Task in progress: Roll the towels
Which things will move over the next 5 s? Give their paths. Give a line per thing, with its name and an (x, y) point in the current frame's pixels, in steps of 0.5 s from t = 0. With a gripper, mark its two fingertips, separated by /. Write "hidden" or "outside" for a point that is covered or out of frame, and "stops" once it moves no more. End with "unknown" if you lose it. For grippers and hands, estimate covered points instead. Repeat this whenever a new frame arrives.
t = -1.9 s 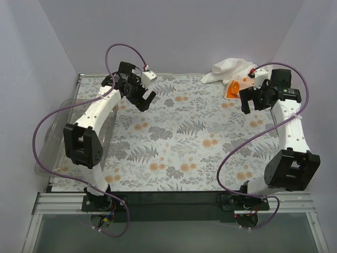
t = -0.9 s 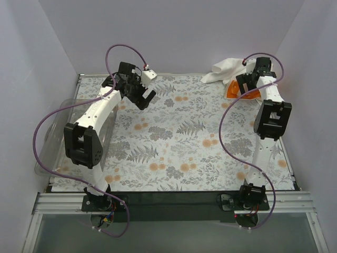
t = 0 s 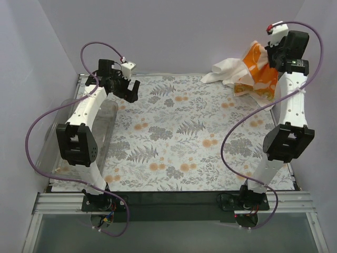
orange patterned towel: (257, 73) (257, 72) (207, 110) (204, 122) (207, 128) (207, 128) (207, 128) (209, 123) (214, 117) (211, 135) (200, 138)
robot's left gripper: (124, 91)/(139, 99) (128, 87)/(142, 95) (130, 84)/(143, 93) (142, 104)/(150, 114) (169, 122)/(170, 134) (175, 131)/(174, 143) (180, 134)/(179, 145) (177, 136)/(177, 138) (165, 115)/(165, 117) (154, 125)/(154, 127) (155, 112)/(158, 117)
robot's right gripper: (271, 57)/(272, 57) (274, 48)/(275, 47) (210, 79)/(211, 78) (229, 122)/(233, 125) (237, 119)/(246, 119) (224, 121)/(232, 118) (221, 120)/(225, 119) (230, 117)/(231, 116) (251, 92)/(252, 92) (260, 107)/(261, 106) (240, 112)/(246, 113)

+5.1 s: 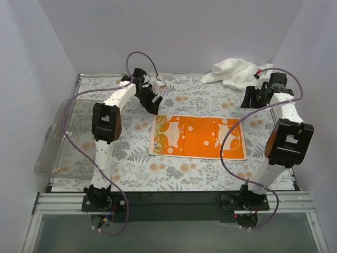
robot's left gripper: (151, 106)/(158, 114) (152, 124)/(153, 127) (150, 144)/(151, 147) (145, 144)/(146, 147) (155, 144)/(156, 148) (152, 149)/(152, 152) (149, 150)/(151, 154) (153, 111)/(156, 119) (147, 112)/(151, 118) stops
robot's right gripper: (242, 106)/(251, 106) (236, 133)/(239, 132) (235, 151)/(238, 150) (231, 151)/(233, 149) (237, 149)/(239, 147) (240, 159)/(242, 158) (234, 161)/(240, 157) (233, 113)/(239, 109) (234, 116)/(239, 114) (235, 120)/(238, 119) (236, 120)/(237, 119)

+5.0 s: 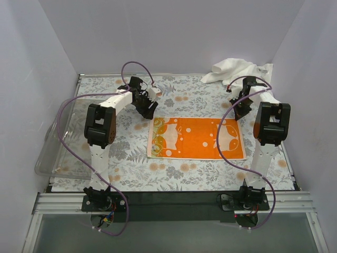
orange patterned towel: (195, 139) (195, 139) (194, 136) (190, 130) (190, 135) (191, 141) (191, 141) stops
robot's left gripper: (148, 113)/(153, 118) (152, 115)/(154, 117) (153, 116)/(153, 117) (145, 106)/(146, 107) (141, 115)/(141, 117) (143, 141)/(143, 143) (144, 146)/(145, 147) (143, 141)/(143, 142) (145, 153)/(145, 154) (146, 149)/(146, 150) (147, 148)/(147, 149)
robot's right gripper: (236, 120)/(237, 119) (236, 120)/(236, 120) (234, 122)/(235, 121) (232, 108)/(233, 107) (235, 116)/(236, 116) (236, 130)/(236, 130) (236, 133)/(236, 133) (238, 131)/(239, 130) (237, 142)/(237, 142) (237, 133)/(238, 132) (238, 129)/(238, 129)

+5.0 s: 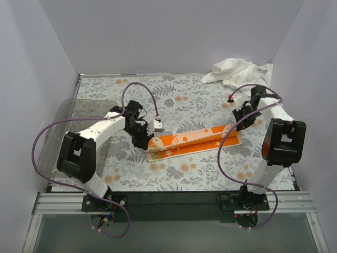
orange patterned towel: (193, 143) (194, 142) (194, 142) (194, 142) (194, 141) (189, 137) (181, 130) (182, 132) (179, 135) (174, 129) (174, 129)
robot's left gripper: (147, 148)/(148, 150) (148, 151)/(149, 157) (148, 137)/(150, 143) (149, 134)/(152, 140) (147, 141)/(148, 143) (151, 122)/(151, 123) (144, 101)/(148, 106) (153, 115)/(156, 117) (157, 107)/(160, 110) (159, 105)/(163, 113) (161, 136)/(162, 146)
robot's right gripper: (238, 130)/(238, 129) (236, 133)/(241, 130) (236, 124)/(242, 121) (234, 123)/(238, 120) (229, 130)/(231, 129) (229, 136)/(230, 135) (221, 145)/(222, 143) (218, 137)/(220, 136) (204, 160)/(205, 159) (196, 153)/(197, 152) (190, 150)/(192, 148)

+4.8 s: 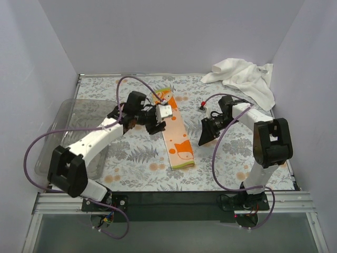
orange patterned towel: (174, 129) (174, 129) (174, 129) (174, 129) (173, 129) (172, 128) (170, 125) stops
robot's left gripper: (163, 120)/(165, 129) (169, 146)/(169, 155) (179, 164)/(177, 170) (181, 165)/(180, 170) (178, 172)/(177, 174) (177, 143)/(177, 145) (170, 139)/(170, 141) (168, 135)/(168, 136) (167, 131)/(167, 137) (160, 120)/(161, 132) (166, 144)/(164, 156)
robot's right gripper: (198, 145)/(200, 144) (187, 162)/(188, 161) (186, 162)/(188, 161) (195, 141)/(198, 140) (206, 131)/(209, 130) (205, 133)/(211, 131) (204, 133)/(210, 131) (204, 133)/(210, 132) (201, 135)/(206, 134) (185, 129)/(188, 128) (170, 136)/(173, 135)

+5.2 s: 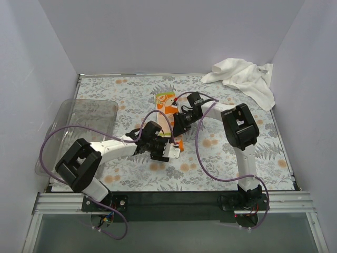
robot's left gripper: (168, 147)/(166, 157) (169, 153)/(169, 155) (168, 151)/(168, 153) (168, 144)/(168, 145) (165, 143)/(165, 145) (165, 142)/(165, 145) (162, 133)/(162, 145) (166, 139)/(165, 149) (164, 144)/(162, 153) (167, 146)/(166, 149) (167, 149)/(167, 150)
robot's right gripper: (171, 137)/(173, 137) (173, 139)/(177, 137) (184, 136)/(189, 132) (185, 138)/(189, 133) (178, 143)/(181, 139) (174, 145)/(176, 144) (173, 144)/(174, 143) (172, 144)/(173, 144) (171, 145)/(172, 144) (175, 144)/(178, 142) (185, 140)/(190, 132)

